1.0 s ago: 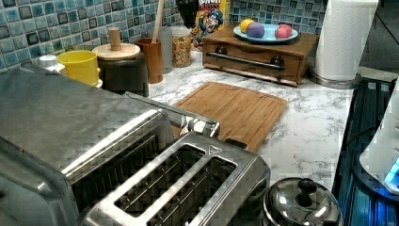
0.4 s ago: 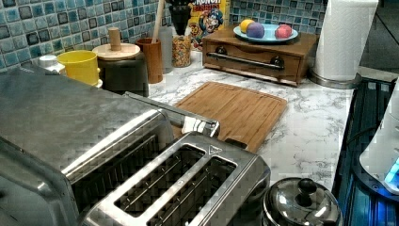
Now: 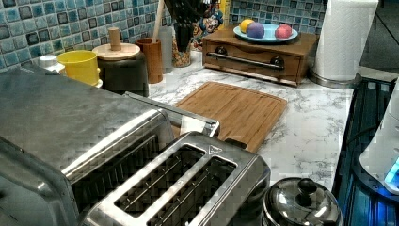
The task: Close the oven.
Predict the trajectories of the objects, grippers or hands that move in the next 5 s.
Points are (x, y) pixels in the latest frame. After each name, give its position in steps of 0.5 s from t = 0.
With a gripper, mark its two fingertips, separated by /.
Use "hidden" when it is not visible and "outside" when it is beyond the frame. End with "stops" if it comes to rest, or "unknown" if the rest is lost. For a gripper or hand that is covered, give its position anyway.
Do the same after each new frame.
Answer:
toaster oven door: (153, 130) (153, 130) (153, 130) (153, 130) (153, 130) (153, 130) (153, 129) (149, 126) (144, 122) (138, 118) (127, 115)
black robot gripper: (180, 51)/(184, 51) (200, 78)/(204, 79) (193, 95)/(197, 97) (178, 108)/(181, 110) (176, 117)/(180, 119) (172, 120)/(176, 122) (173, 122)/(177, 124) (171, 118)/(175, 120) (166, 111)/(171, 112) (161, 103)/(166, 105) (143, 101)/(148, 102)

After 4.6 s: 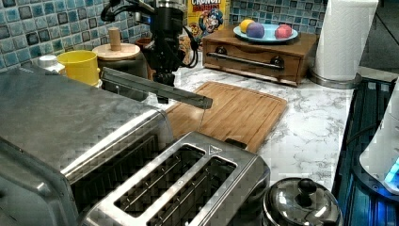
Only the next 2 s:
toaster oven door: (137, 117) (125, 115) (113, 112) stops
black robot gripper: (160, 102)/(165, 103) (138, 100)/(144, 102) (117, 99)/(122, 101) (110, 87)/(115, 88) (102, 70)/(106, 71)

